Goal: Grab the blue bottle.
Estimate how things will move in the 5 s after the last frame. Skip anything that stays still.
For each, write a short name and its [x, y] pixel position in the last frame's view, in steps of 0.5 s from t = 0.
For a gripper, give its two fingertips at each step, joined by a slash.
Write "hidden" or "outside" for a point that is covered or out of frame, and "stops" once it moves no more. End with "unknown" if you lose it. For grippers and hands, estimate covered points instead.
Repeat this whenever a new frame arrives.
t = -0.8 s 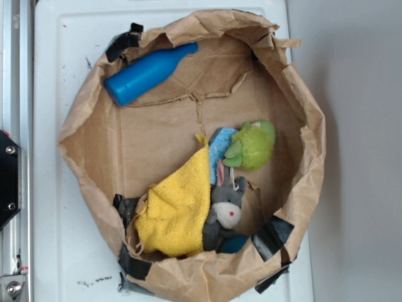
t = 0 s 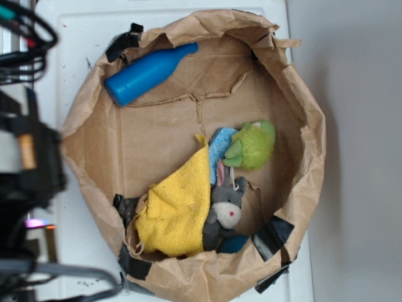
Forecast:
black robot gripper: outside [113, 129]/[176, 120] [133, 102]/[195, 94] [138, 91]/[197, 85] [151, 91]/[206, 82] [163, 89]/[215, 77] [164, 83]/[212, 70] [165, 73]/[212, 59] [166, 69]/[211, 52] [162, 75]/[205, 57] [157, 89]/[197, 71]

